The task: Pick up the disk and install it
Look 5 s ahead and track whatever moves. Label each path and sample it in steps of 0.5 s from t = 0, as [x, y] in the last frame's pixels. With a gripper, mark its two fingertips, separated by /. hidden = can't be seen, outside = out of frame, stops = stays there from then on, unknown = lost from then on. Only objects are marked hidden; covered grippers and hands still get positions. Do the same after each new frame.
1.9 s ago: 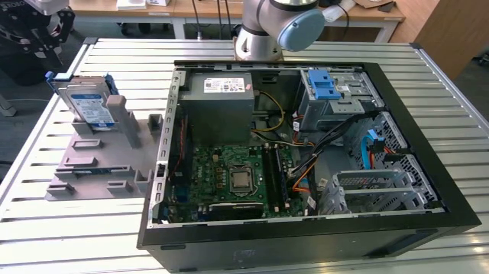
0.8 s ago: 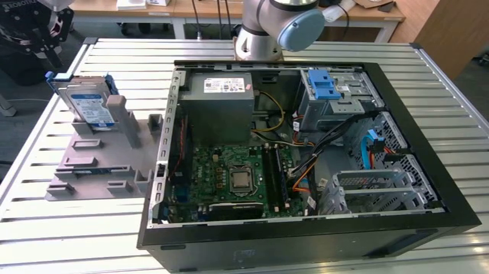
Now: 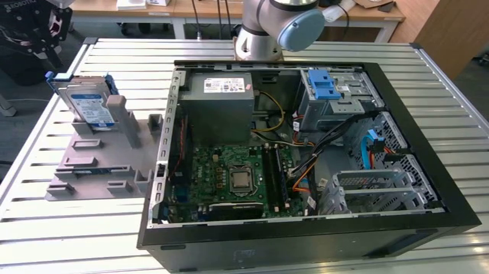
gripper: [58, 65]/[58, 66] [58, 66]/[58, 66] [58, 66]/[58, 66] [58, 66]/[58, 66] [58, 67]/[58, 67] [58, 67]/[58, 67] [58, 67]/[58, 68] [58, 67]/[58, 68] [62, 64]/[54, 72] [64, 61]/[52, 75] [64, 62]/[54, 77]

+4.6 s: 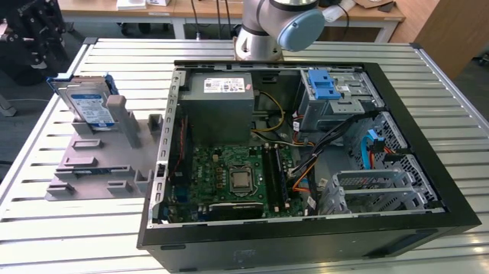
gripper: [64, 61]/[52, 75] [65, 62]/[54, 77] [66, 65]/[56, 79] [67, 67]/[57, 82] [68, 69]/[59, 83] [69, 71]/[60, 85] [70, 73]/[60, 87] [70, 76]/[61, 90] [72, 78]/[62, 93] stops

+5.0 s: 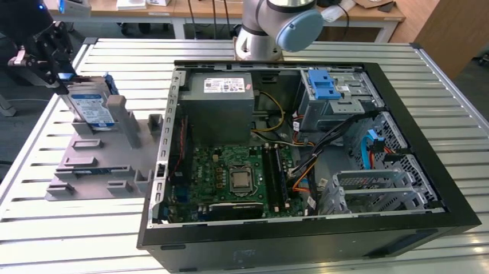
gripper: [73, 79]/[64, 93] [74, 80]/[65, 94] [75, 81]/[66, 96] [76, 83]/[67, 98] [77, 85]/[68, 99] [77, 87]/[69, 99] stops

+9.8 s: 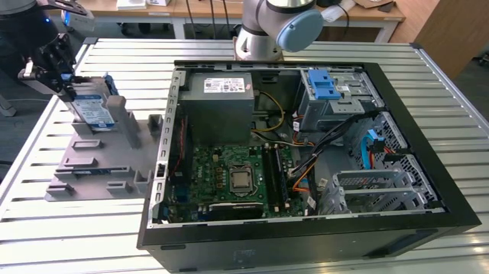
gripper: [75, 89]/[69, 101] [75, 89]/[69, 100] [75, 90]/[70, 99] [75, 90]/[70, 99] [74, 90]/[70, 99] [74, 88]/[69, 97] [72, 86]/[67, 95] [72, 85]/[67, 94] stops

